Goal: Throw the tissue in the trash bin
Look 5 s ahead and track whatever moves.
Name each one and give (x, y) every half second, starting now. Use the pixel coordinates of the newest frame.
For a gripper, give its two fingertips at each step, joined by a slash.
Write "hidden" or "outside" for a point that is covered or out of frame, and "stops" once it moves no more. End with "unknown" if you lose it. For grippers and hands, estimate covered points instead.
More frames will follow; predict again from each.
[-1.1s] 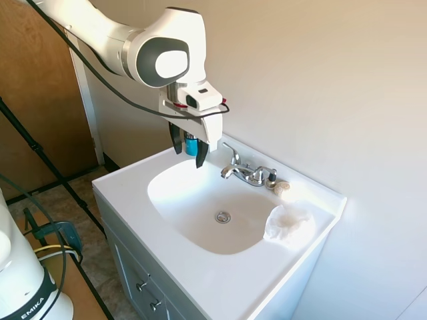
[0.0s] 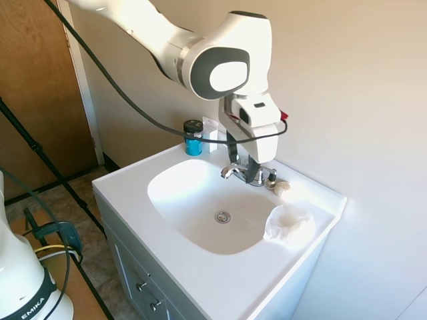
crumpled white tissue: (290, 226) (290, 226) (290, 226) (290, 226) (290, 226) (290, 226) (291, 212) (288, 186) (237, 134) (178, 110) (148, 121)
robot gripper: (234, 165)/(248, 183) (253, 184)/(267, 204) (272, 203)/(287, 224) (281, 215)/(295, 238) (282, 221)/(292, 237) (283, 225)/(288, 231) (285, 213)/(287, 214) (282, 185)/(285, 187) (231, 132)/(234, 134) (172, 108)/(175, 109) (142, 121)/(145, 122)

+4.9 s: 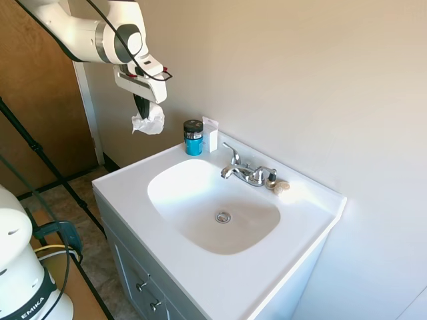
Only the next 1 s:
crumpled white tissue: (149, 119) (139, 135) (136, 143)
robot gripper: (143, 119)/(146, 120) (133, 133)/(136, 134) (131, 138)/(136, 140)

